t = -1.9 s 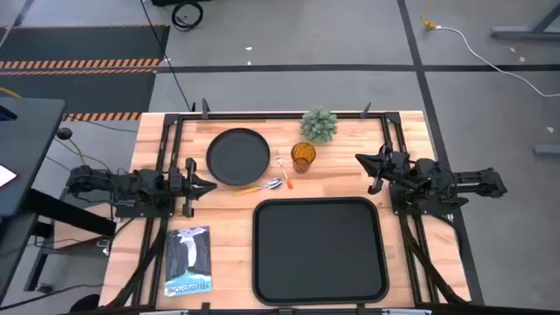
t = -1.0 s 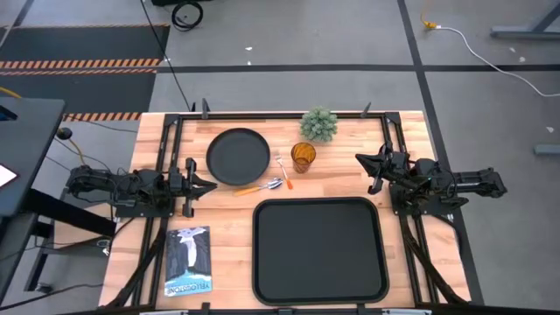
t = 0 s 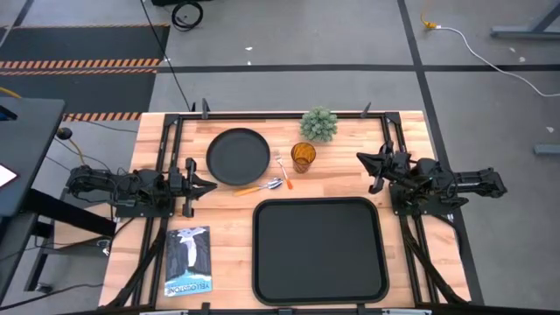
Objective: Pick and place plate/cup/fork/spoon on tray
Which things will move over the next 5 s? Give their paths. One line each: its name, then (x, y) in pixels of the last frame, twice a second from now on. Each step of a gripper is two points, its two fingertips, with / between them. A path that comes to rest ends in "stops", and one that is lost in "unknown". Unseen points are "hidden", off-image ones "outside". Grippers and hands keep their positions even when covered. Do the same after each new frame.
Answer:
robot's left gripper: (217, 184)/(217, 186) (213, 180)/(212, 181) (209, 176)/(209, 178) (206, 163)/(206, 165) (198, 148)/(198, 150) (197, 148)/(198, 149) (191, 146)/(192, 148) (184, 142)/(185, 144) (185, 145)/(186, 147) (195, 149)/(196, 151) (199, 147)/(200, 148)
robot's right gripper: (357, 153)/(358, 153) (369, 143)/(369, 143) (370, 141)/(370, 141) (356, 143)/(356, 143) (328, 135)/(328, 135) (315, 130)/(316, 130) (309, 133)/(310, 132) (309, 134)/(313, 128) (310, 136)/(313, 130) (308, 148)/(311, 142) (304, 146)/(306, 139)

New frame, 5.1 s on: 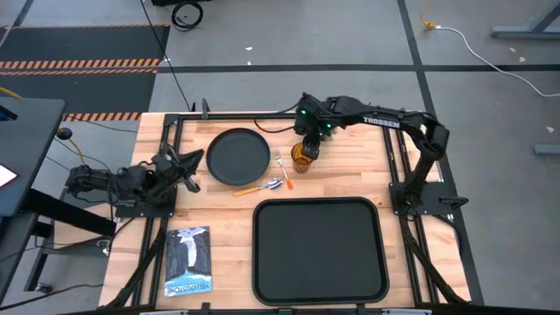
robot's left gripper: (203, 151)/(204, 152) (212, 163)/(213, 164) stops
robot's right gripper: (304, 146)/(306, 140) (298, 147)/(298, 140) (296, 149)/(296, 143) (299, 150)/(298, 144) (298, 150)/(298, 145) (299, 149)/(299, 147) (298, 150)/(298, 147) (297, 151)/(297, 146) (299, 154)/(298, 149) stops

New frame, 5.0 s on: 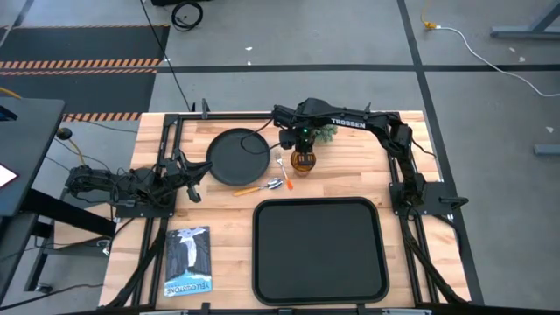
amber cup: (303, 162) (306, 164) (319, 179) (342, 196) (358, 209) (366, 213) (367, 213) (367, 211) (367, 210) stops
robot's right gripper: (301, 153)/(301, 152) (305, 156)/(305, 155) (319, 169)/(319, 169) (347, 188)/(347, 187) (364, 202)/(365, 202) (372, 204)/(372, 203) (372, 204)/(373, 203) (372, 201)/(373, 200) (375, 198)/(376, 198) (373, 200)/(376, 196) (370, 198)/(374, 194)

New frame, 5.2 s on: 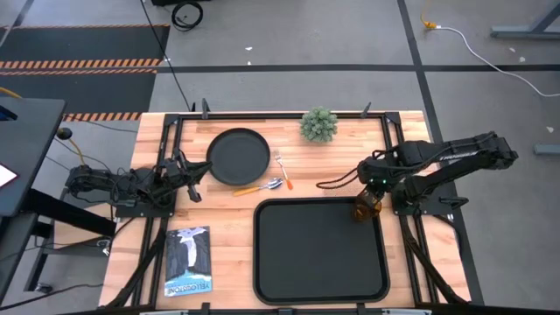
robot's left gripper: (212, 162)/(212, 164) (212, 163)/(213, 164) (212, 163)/(213, 165) (212, 163)/(213, 164) (209, 156)/(210, 157) (209, 152)/(211, 152) (212, 153)/(213, 153) (211, 150)/(212, 150) (212, 150)/(213, 150) (220, 163)/(220, 163) (224, 163)/(225, 164)
robot's right gripper: (370, 196)/(375, 191) (365, 178)/(369, 174) (332, 166)/(335, 161) (295, 156)/(297, 151) (272, 155)/(273, 150) (266, 157)/(268, 151) (263, 156)/(265, 151) (262, 152)/(264, 147) (266, 148)/(269, 144) (267, 160)/(270, 156) (267, 152)/(270, 148)

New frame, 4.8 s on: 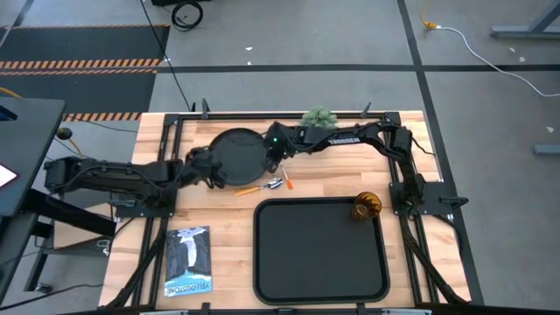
round black plate: (238, 157) (238, 157) (238, 157) (238, 157) (238, 157) (240, 159) (241, 160) (241, 161) (248, 168) (256, 176) (269, 194)
robot's left gripper: (222, 164)/(222, 164) (226, 161)/(227, 161) (220, 152)/(221, 152) (209, 149)/(213, 150) (206, 151)/(212, 152) (210, 153)/(213, 154) (213, 153)/(213, 153) (215, 148)/(215, 148) (219, 143)/(220, 143) (234, 155)/(235, 156) (246, 170)/(247, 170)
robot's right gripper: (267, 156)/(271, 152) (265, 144)/(268, 141) (268, 158)/(270, 153) (268, 155)/(270, 150) (268, 150)/(270, 145) (269, 151)/(271, 145) (269, 151)/(270, 146) (269, 152)/(271, 146) (276, 148)/(278, 143) (290, 146)/(291, 140) (304, 147)/(307, 141)

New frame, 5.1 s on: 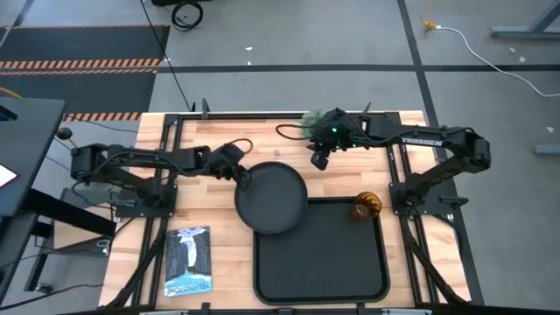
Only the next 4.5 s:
round black plate: (271, 198) (292, 222) (311, 239) (322, 247) (328, 250) (328, 254) stops
robot's left gripper: (250, 173)/(250, 173) (274, 190)/(275, 190) (297, 204)/(297, 205) (309, 213)/(309, 213) (310, 216)/(311, 217) (311, 220)/(312, 220) (313, 220)/(315, 223) (289, 196)/(290, 200) (283, 205)/(282, 209) (266, 198)/(266, 200)
robot's right gripper: (307, 147)/(310, 141) (320, 146)/(323, 140) (327, 148)/(330, 142) (328, 154)/(331, 147) (329, 155)/(331, 148) (329, 156)/(331, 149) (329, 155)/(331, 149) (317, 154)/(319, 147) (308, 158)/(310, 152) (296, 166)/(298, 159)

